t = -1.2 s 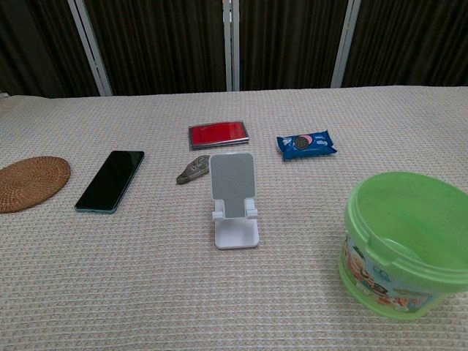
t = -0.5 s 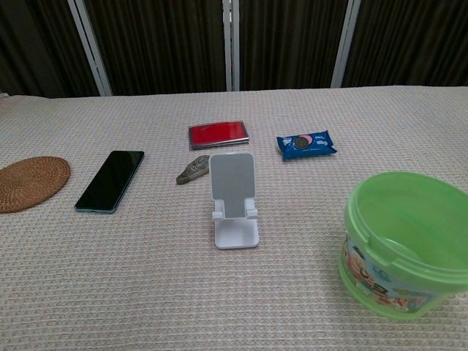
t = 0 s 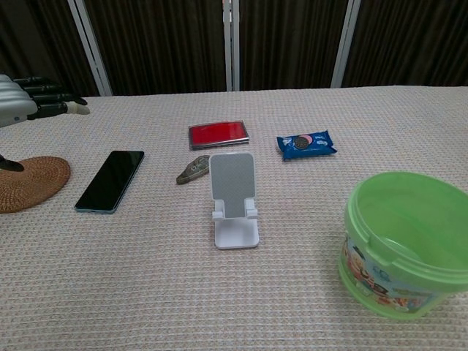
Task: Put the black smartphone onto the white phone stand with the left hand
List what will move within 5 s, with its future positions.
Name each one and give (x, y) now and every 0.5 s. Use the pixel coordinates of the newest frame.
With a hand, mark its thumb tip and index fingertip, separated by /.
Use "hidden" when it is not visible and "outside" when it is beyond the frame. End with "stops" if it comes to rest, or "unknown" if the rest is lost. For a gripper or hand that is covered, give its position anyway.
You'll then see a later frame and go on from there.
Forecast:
black smartphone: (111, 181) (111, 181) (111, 180) (117, 179) (136, 178) (136, 178) (136, 178) (136, 178) (135, 178) (132, 165) (139, 129)
left robot hand: (22, 168)/(88, 111) (62, 192)/(131, 152) (81, 197)/(148, 167) (91, 196)/(146, 173) (125, 188)/(178, 158) (126, 184)/(174, 151) (110, 190)/(154, 155) (110, 203)/(154, 167) (115, 203)/(159, 175) (119, 188)/(157, 161) (127, 155)/(168, 125)

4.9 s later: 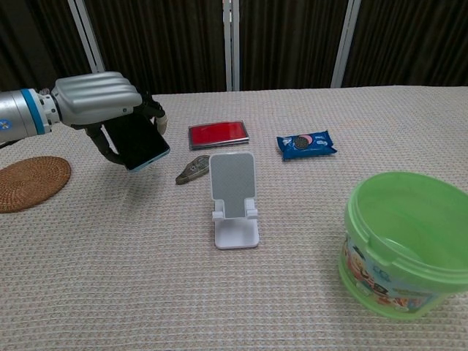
black smartphone: (132, 136) (169, 112) (212, 126) (227, 140) (227, 146) (231, 150) (233, 157) stops
left robot hand: (123, 162)/(161, 132) (148, 139)/(201, 111) (181, 154)/(250, 135) (196, 172)/(263, 166) (199, 180)/(262, 178) (205, 186)/(266, 181) (207, 191)/(270, 188) (204, 189)/(279, 177) (159, 160)/(237, 107) (95, 127)/(155, 36) outside

